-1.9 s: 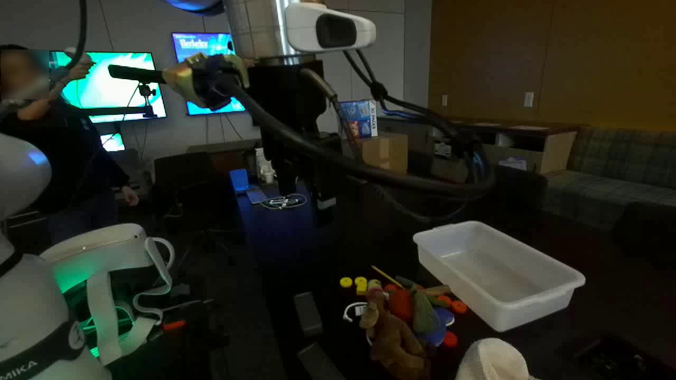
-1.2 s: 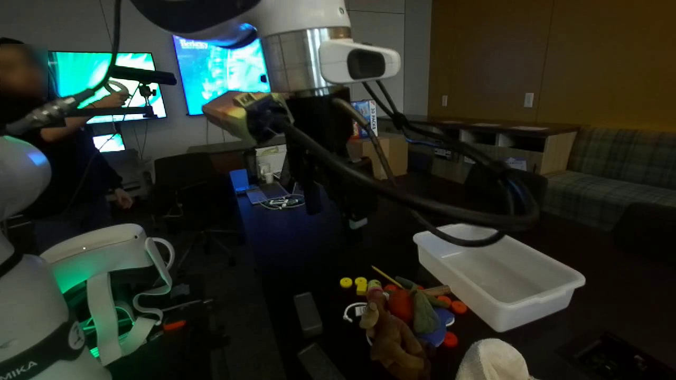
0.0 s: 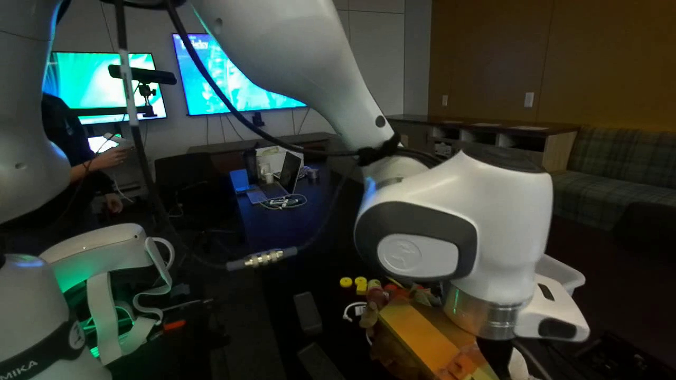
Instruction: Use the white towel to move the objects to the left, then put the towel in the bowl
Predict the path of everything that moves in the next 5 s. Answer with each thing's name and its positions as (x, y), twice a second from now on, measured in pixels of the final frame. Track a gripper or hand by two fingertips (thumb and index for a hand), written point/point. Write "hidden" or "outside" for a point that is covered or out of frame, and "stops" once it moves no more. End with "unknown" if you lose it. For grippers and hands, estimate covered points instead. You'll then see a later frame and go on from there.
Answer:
white towel: (494, 365) hidden hidden hidden (477, 377) hidden hidden hidden hidden hidden hidden
hand on the left: (118, 148)/(130, 152) (124, 164)/(136, 168) (118, 162)/(129, 167) (111, 160)/(122, 165) outside outside outside outside (105, 136)/(115, 140) (128, 134)/(137, 138) (151, 132)/(160, 136)
gripper: outside/(441, 378) outside outside outside outside outside outside outside outside outside (296, 332)/(289, 322)

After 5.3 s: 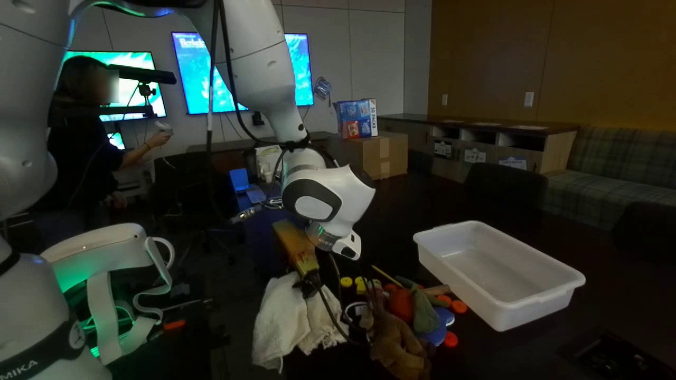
white towel: (296, 319) (287, 280) (276, 259) (288, 263) (368, 321) (422, 357) (420, 365) (380, 343) (329, 306) (319, 285) (342, 281)
brown plush animal: (393, 336) (393, 336) (393, 336) (393, 336) (393, 336) (391, 333) (379, 319) (354, 291) (329, 261) (323, 258) (320, 257)
green plush toy: (424, 311) (424, 311) (424, 311) (424, 311) (424, 311) hidden hidden (399, 282) (388, 267) (384, 269) hidden
red plush toy: (399, 304) (399, 304) (399, 304) (399, 304) (399, 304) hidden hidden hidden (363, 262) stops
blue sponge: (436, 326) (436, 326) (436, 326) (436, 326) (436, 326) (436, 326) hidden (413, 300) (378, 288) (361, 278) (349, 271)
grey block: hidden hidden hidden hidden (299, 261) (299, 261) (299, 261) (298, 261) (295, 259) (286, 254) (282, 251)
hand on the left: (163, 131)/(172, 135) (156, 123)/(166, 125) (137, 106)/(146, 106) (131, 100)/(141, 103) (142, 130)/(152, 134) (147, 148)/(158, 152) (156, 148)/(167, 152) (166, 143)/(177, 146) (166, 138)/(176, 141) (147, 120)/(156, 121) (138, 104)/(146, 106)
gripper: (293, 293)/(288, 284) (284, 259)/(282, 251) (270, 231)/(269, 223) (283, 232)/(280, 221) (366, 292)/(356, 281) (433, 354)/(420, 346) (438, 379)/(426, 373) (385, 335)/(377, 331) (333, 297)/(328, 294) (317, 268)/(312, 264) (342, 252)/(337, 247)

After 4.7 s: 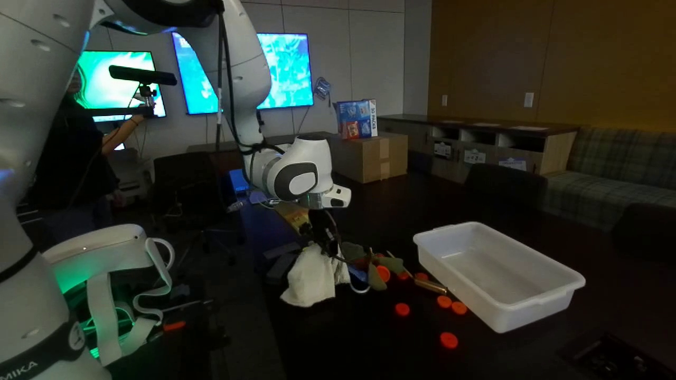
white towel: (314, 275) (367, 286) (421, 307) (477, 334) (488, 340) (460, 327) (429, 307) (389, 274) (355, 246) (359, 252) (400, 290)
brown plush animal: (320, 257) (320, 257) (320, 257) (320, 257) (320, 257) (320, 257) (320, 257) (318, 256) (309, 253) (302, 250) (302, 249)
green plush toy: (382, 270) hidden hidden (384, 270) (384, 270) (384, 270) (382, 269) (357, 260) hidden hidden hidden
blue sponge: (353, 273) (346, 269) (343, 271) (342, 278) (341, 281) (341, 281) (341, 281) (340, 278) (327, 267) (319, 264) (324, 275)
orange bottle cap: (449, 339) (449, 339) (449, 339) (449, 339) hidden hidden hidden hidden hidden (378, 282) (378, 282)
orange bottle cap: (401, 309) hidden hidden (401, 309) hidden hidden hidden hidden hidden (367, 277) (367, 277)
grey block: (282, 251) (282, 251) (282, 251) (282, 251) (282, 251) (282, 251) (282, 251) (281, 251) (274, 252) (268, 253) (268, 253)
hand on the left: (138, 112)/(147, 112) (137, 98)/(146, 101) (149, 108)/(158, 113) (167, 132)/(177, 136) (176, 143)/(187, 147) (178, 144)/(188, 147) (178, 139)/(188, 141) (175, 127)/(184, 129) (166, 110)/(174, 111) (156, 104)/(164, 105) (154, 122)/(163, 124)
gripper: (325, 257)/(320, 252) (367, 256)/(360, 250) (444, 268)/(434, 260) (488, 295)/(476, 287) (504, 333)/(493, 325) (460, 314)/(451, 307) (412, 288)/(406, 281) (371, 257)/(367, 251) (334, 230)/(331, 224) (347, 199)/(343, 193) (395, 224)/(389, 216)

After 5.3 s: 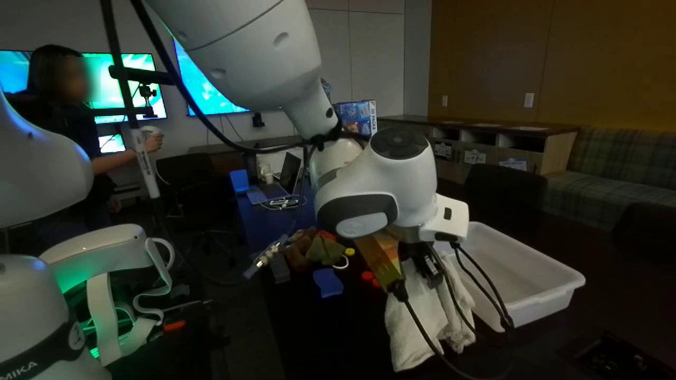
white towel: (428, 315) (439, 327) (451, 340) (456, 342) (446, 324) (425, 306) (404, 288) (395, 283) (418, 306) (449, 329) (460, 331)
orange bottle cap: (378, 282) hidden hidden hidden hidden hidden hidden hidden hidden hidden (358, 278)
hand on the left: (152, 134)/(163, 137) (162, 142)/(172, 146) (172, 151)/(182, 154) (181, 157)/(190, 160) (185, 156)/(195, 159) (182, 152)/(191, 155) (178, 148)/(188, 150) (172, 150)/(181, 153) (169, 158)/(178, 161) (178, 162)/(187, 165) (188, 163)/(198, 166)
gripper: (423, 274)/(415, 264) (449, 321)/(439, 312) (457, 330)/(448, 323) (454, 322)/(445, 315) (445, 306)/(438, 299) (433, 292)/(426, 286) (403, 276)/(397, 270) (381, 270)/(376, 265) (414, 294)/(408, 287) (454, 321)/(447, 312) (462, 316)/(455, 307)

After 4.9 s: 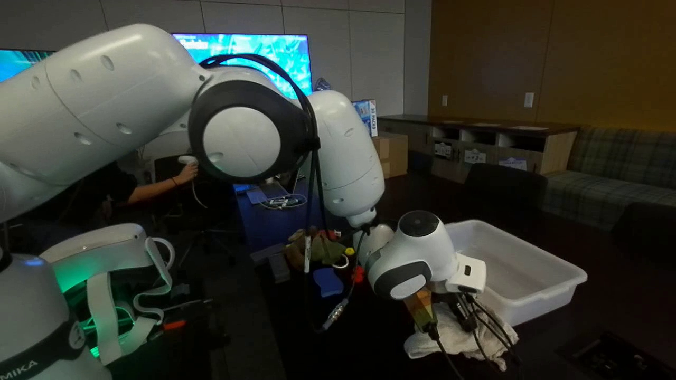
white towel: (462, 335) (457, 321) (433, 301) (399, 275) (374, 262) (388, 239) (435, 207) (476, 197) (493, 254) (494, 261) (492, 261)
hand on the left: (188, 164)/(198, 167) (190, 160)/(199, 163) (190, 154)/(199, 157) (188, 146)/(197, 149) (182, 127)/(190, 129) (181, 100)/(189, 101) (204, 93)/(211, 94) (228, 106)/(235, 107) outside outside outside
gripper: (462, 318)/(455, 310) (458, 308)/(452, 300) (433, 289)/(428, 282) (397, 267)/(392, 262) (371, 251)/(367, 246) (391, 217)/(386, 213) (440, 179)/(438, 177) (482, 167)/(478, 164) (502, 193)/(489, 186) (542, 189)/(512, 177) (548, 195)/(515, 182)

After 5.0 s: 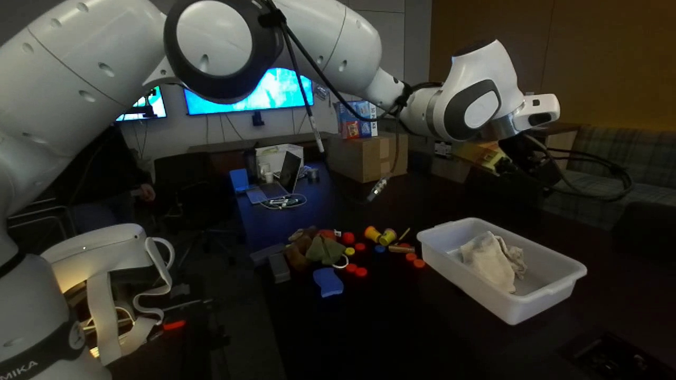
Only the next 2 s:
hand on the left: outside (115, 69)/(126, 72) (97, 51)/(110, 55) (86, 43)/(98, 48) (82, 43)/(94, 47)
gripper: (548, 195)/(515, 182) (501, 200)/(472, 186) (433, 197)/(407, 182) (359, 179)/(333, 160) (287, 148)/(263, 124)

